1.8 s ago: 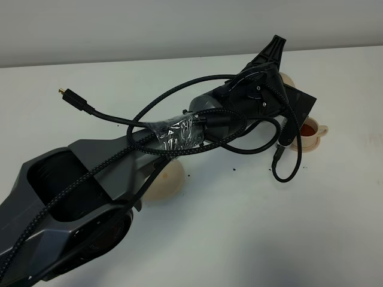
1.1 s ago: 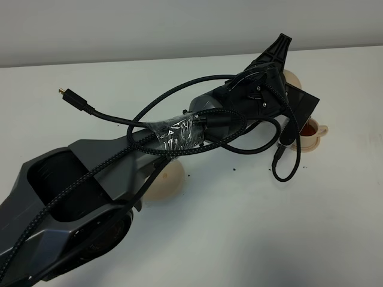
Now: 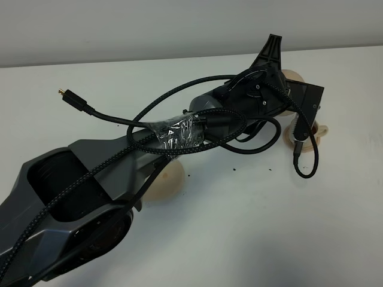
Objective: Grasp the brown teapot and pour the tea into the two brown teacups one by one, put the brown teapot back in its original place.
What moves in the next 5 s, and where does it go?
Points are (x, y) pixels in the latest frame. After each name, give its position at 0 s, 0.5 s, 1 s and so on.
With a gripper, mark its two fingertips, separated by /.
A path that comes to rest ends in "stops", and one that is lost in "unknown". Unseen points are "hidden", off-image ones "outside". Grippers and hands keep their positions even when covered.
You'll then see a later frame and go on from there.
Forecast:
brown teapot: (282, 92) (277, 82) (262, 120) (259, 141) (247, 127) (208, 90) (216, 86) (224, 82) (229, 78) (231, 75) (232, 73)
black robot gripper: (259, 80)/(264, 87) (250, 73)/(256, 81) (234, 118)/(240, 125) (231, 138)/(237, 145) (219, 125)/(226, 132) (182, 85)/(188, 92) (190, 79)/(197, 87) (199, 74)/(205, 81) (205, 68)/(211, 75) (209, 63)/(215, 71) (213, 60)/(219, 67)

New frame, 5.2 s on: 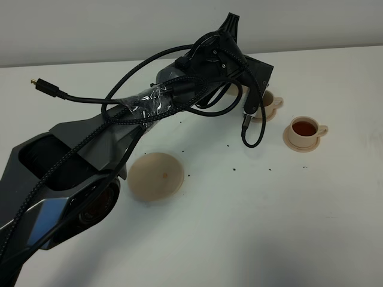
brown teapot: (232, 73) (232, 72) (233, 72) (234, 71) (234, 69) (235, 68) (236, 68) (238, 67) (238, 67) (238, 67) (235, 69)
black robot gripper: (214, 59)/(220, 66) (215, 58)/(221, 65) (217, 57)/(223, 64) (220, 56)/(226, 63) (222, 54)/(228, 61) (223, 53)/(229, 60) (225, 52)/(231, 59) (228, 51)/(234, 58) (229, 51)/(235, 58) (229, 51)/(235, 58) (223, 56)/(229, 63)

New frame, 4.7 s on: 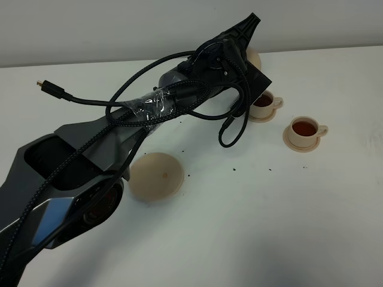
brown teapot: (238, 67) (233, 71) (228, 75) (229, 89) (236, 116) (244, 114) (217, 121) (170, 154) (151, 171) (148, 172) (148, 172)
black robot gripper: (229, 51)/(235, 58) (217, 60)/(223, 67) (205, 69)/(212, 76) (203, 88)/(210, 94) (212, 120)/(219, 125) (220, 120)/(227, 125) (194, 130)/(202, 135) (149, 166)/(157, 171) (133, 185)/(141, 189) (130, 185)/(139, 189) (120, 190)/(130, 193)

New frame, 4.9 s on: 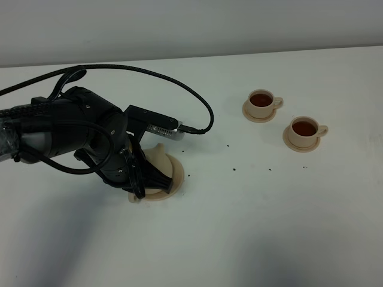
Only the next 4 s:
black robot gripper: (130, 185)/(139, 189) (66, 219)/(84, 215) (1, 252)/(30, 240) outside outside outside outside outside outside

